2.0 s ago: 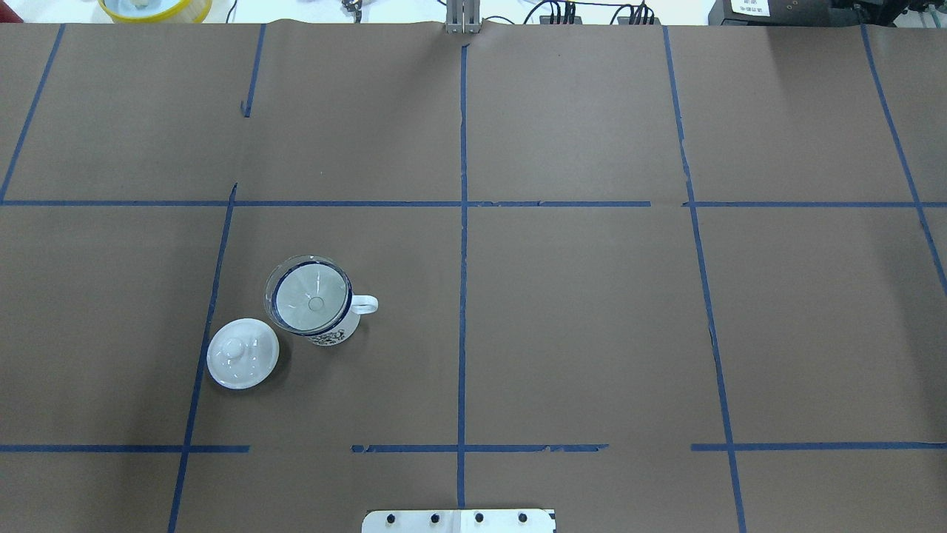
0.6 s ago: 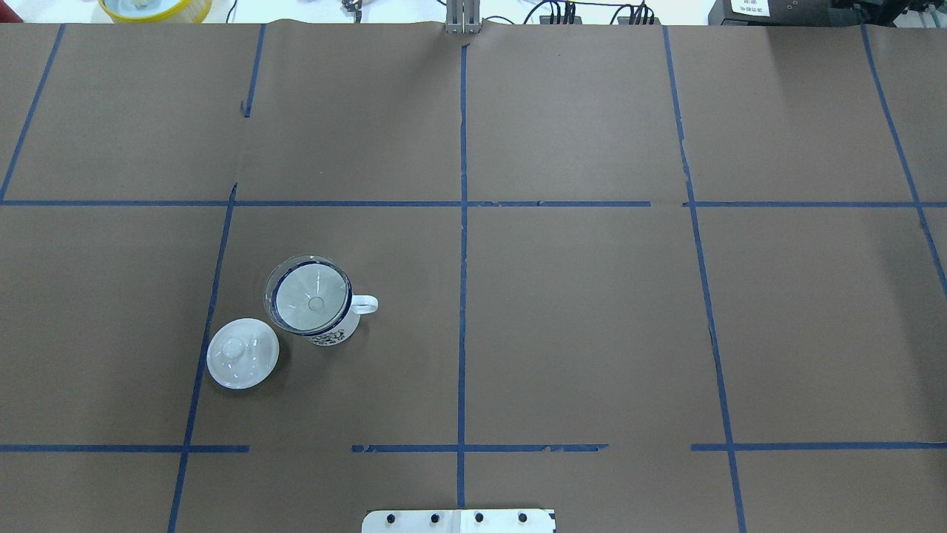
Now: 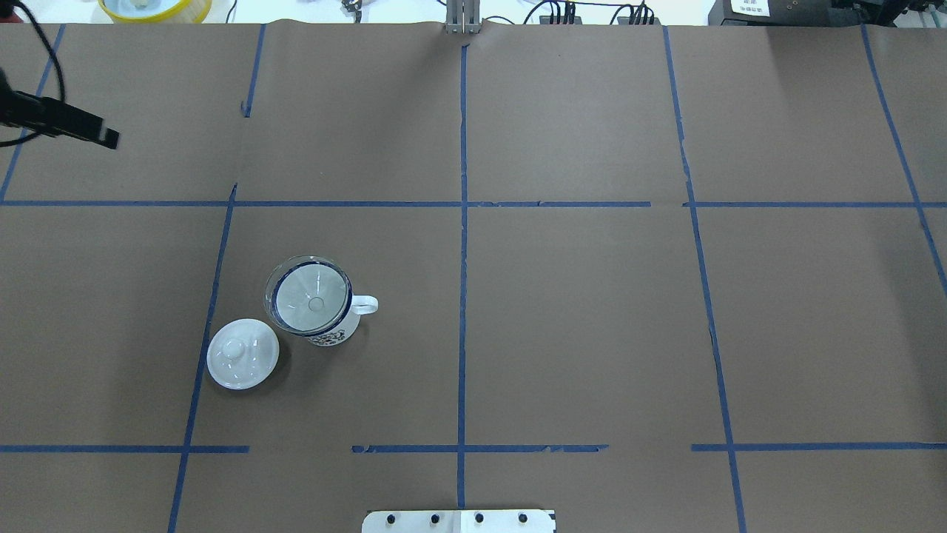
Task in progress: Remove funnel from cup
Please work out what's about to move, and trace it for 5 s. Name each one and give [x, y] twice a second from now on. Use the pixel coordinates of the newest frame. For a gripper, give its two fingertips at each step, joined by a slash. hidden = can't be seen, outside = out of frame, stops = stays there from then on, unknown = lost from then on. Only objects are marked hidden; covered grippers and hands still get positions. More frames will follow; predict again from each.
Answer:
clear funnel: [309, 296] [309, 296] [309, 296] [308, 297] [301, 298] [271, 247] [296, 152] [305, 127] stops
robot's left gripper: [59, 130]/[115, 142] [248, 214]/[310, 210] [309, 279]/[369, 274] [326, 294]/[367, 291] [340, 293]/[343, 293] [309, 228]/[312, 227] [317, 109]/[318, 107] [298, 69]/[299, 66] [306, 86]/[307, 82] [303, 102]/[312, 72] [275, 112]/[308, 71]

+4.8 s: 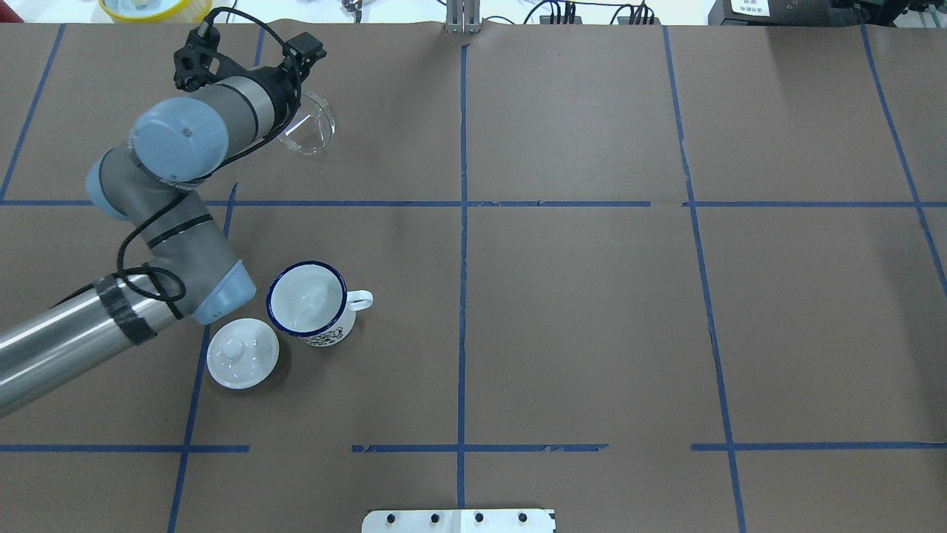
white lid with knob: [243, 354] [243, 354] [243, 354] [243, 354] [243, 354] [243, 354] [243, 354] [243, 354] [244, 354] [232, 351] [225, 330]
robot's left gripper: [294, 100]/[318, 55] [235, 140]/[287, 111] [157, 201]/[225, 193] [164, 293]/[226, 294] [181, 342]/[241, 345] [202, 340]/[259, 343] [207, 341]/[264, 344] [214, 345]/[261, 349] [221, 347]/[256, 350] [217, 345]/[240, 346] [188, 327]/[212, 328]

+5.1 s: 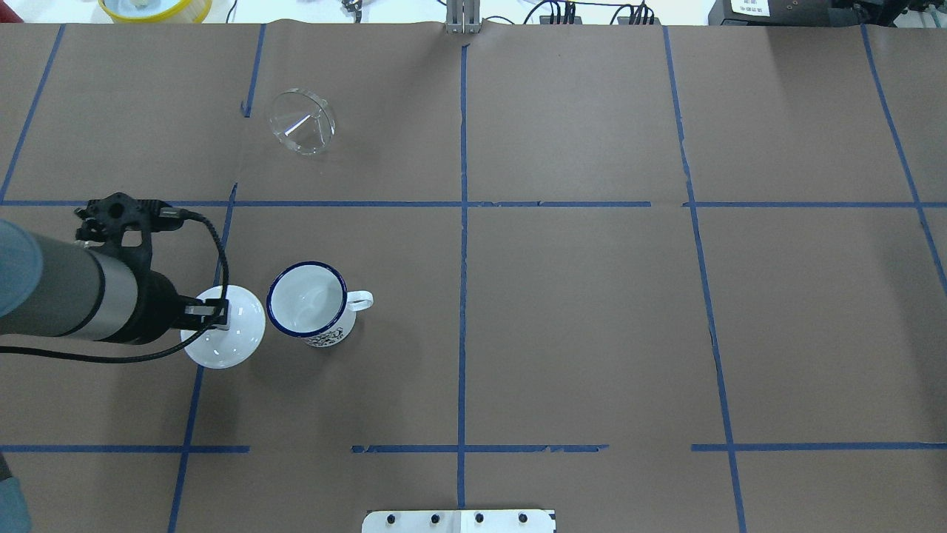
white lid with knob: [223, 326] [283, 317] [298, 312] [301, 302] [302, 293] [305, 287] [303, 287] [302, 293] stops
robot's left gripper: [200, 322]/[225, 322] [269, 308]/[295, 308] [279, 305]/[305, 305] [283, 295]/[308, 295] [283, 285]/[308, 285] [286, 281]/[310, 281] [285, 280]/[309, 280] [284, 286]/[308, 286] [283, 288]/[307, 288] [285, 290]/[309, 290] [269, 285]/[319, 287]

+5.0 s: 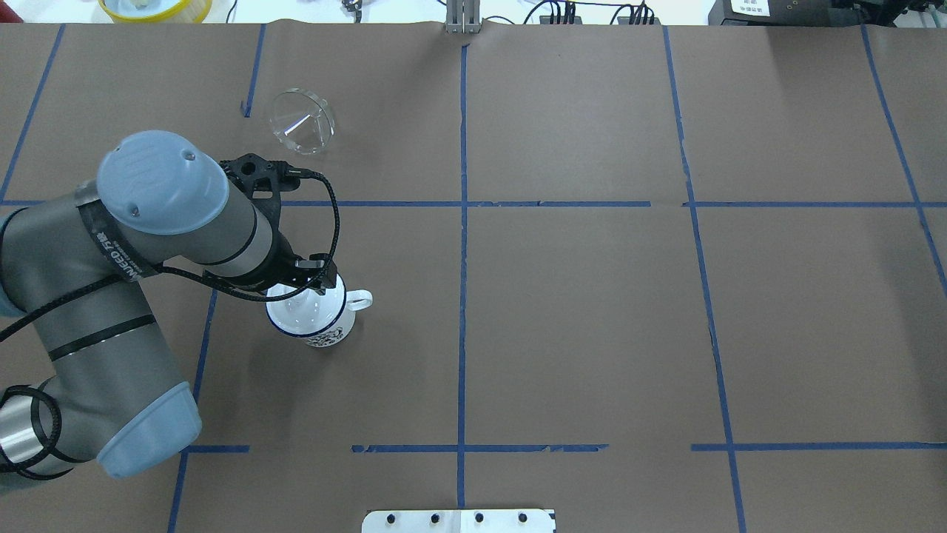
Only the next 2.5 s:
robot's left gripper: [271, 287]/[318, 288] [169, 214]/[230, 231] outside outside outside outside

